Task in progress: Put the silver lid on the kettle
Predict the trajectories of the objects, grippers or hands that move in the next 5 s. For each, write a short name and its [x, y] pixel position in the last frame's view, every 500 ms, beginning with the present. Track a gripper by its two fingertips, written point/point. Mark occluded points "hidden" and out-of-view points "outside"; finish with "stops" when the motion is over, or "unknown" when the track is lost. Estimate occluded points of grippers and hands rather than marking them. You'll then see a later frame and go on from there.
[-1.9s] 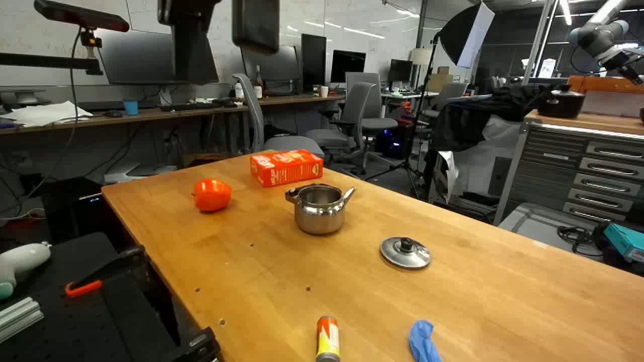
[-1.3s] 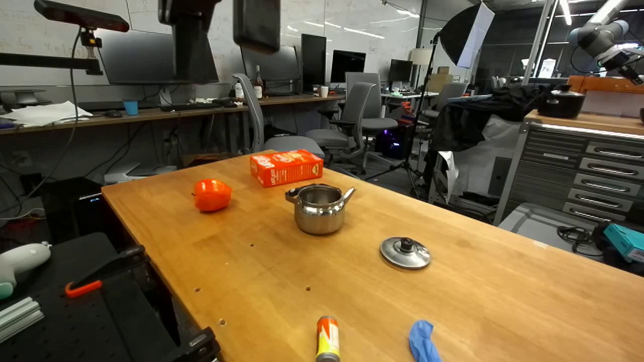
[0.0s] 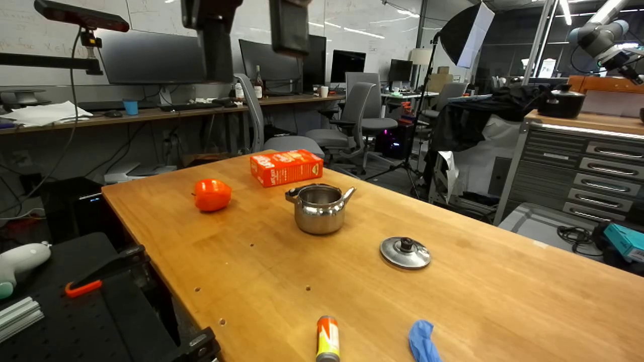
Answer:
gripper: [295, 53]/[225, 82] [334, 65]/[271, 81] [361, 89]/[307, 94] [395, 106]/[345, 107] [419, 126]/[370, 125] [438, 165]/[386, 158] [442, 192]/[389, 182] [436, 205]/[388, 191] [441, 219]/[396, 202] [436, 231]/[393, 212] [434, 240]/[391, 220]

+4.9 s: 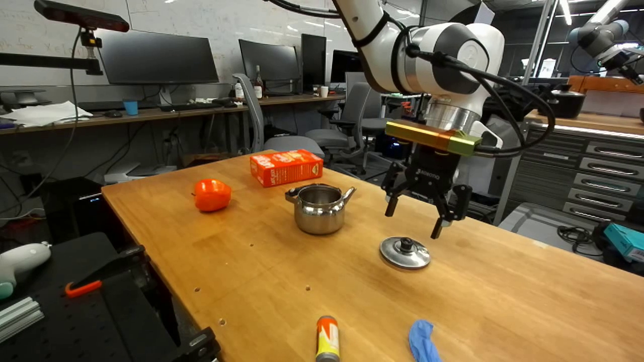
silver lid with black knob: [404, 252] [404, 252] [404, 252] [404, 252] [405, 253] [406, 254] [406, 254] [412, 248] [417, 234] [411, 219] [381, 203]
gripper: [434, 239]/[391, 219] [442, 248]/[399, 226] [441, 247]/[398, 225] [436, 251]/[394, 228] [428, 260]/[392, 239] [415, 253]/[400, 244] [413, 252]/[400, 245] [418, 247]/[406, 240] [423, 233]/[410, 226] [417, 218]/[403, 212] [387, 202]/[373, 198]

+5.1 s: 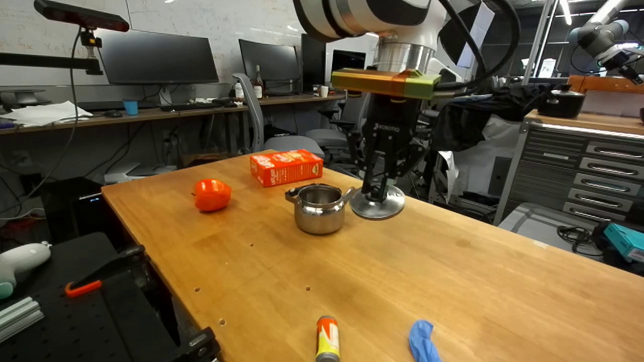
silver lid with black knob: [377, 201] [357, 186] [343, 182] [336, 183] [329, 184] [323, 185] [321, 191] stops
gripper: [382, 199]/[368, 195] [363, 182]/[349, 179] [347, 178]/[334, 175] [336, 180]/[323, 178] [332, 181]/[320, 180] [329, 179]/[317, 177] [327, 187]/[315, 185] stops

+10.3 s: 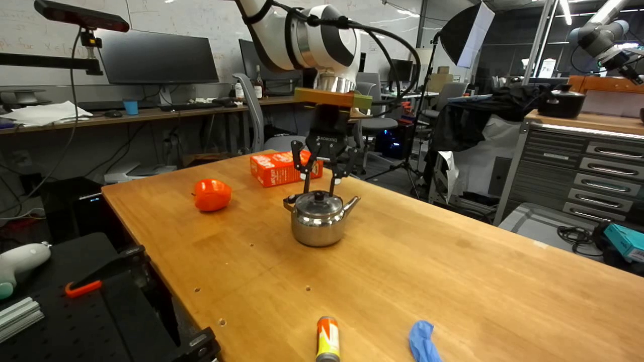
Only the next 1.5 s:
gripper: [331, 197]/[308, 194] [343, 171]/[299, 166] [334, 138]/[288, 131] [336, 106]/[290, 97]

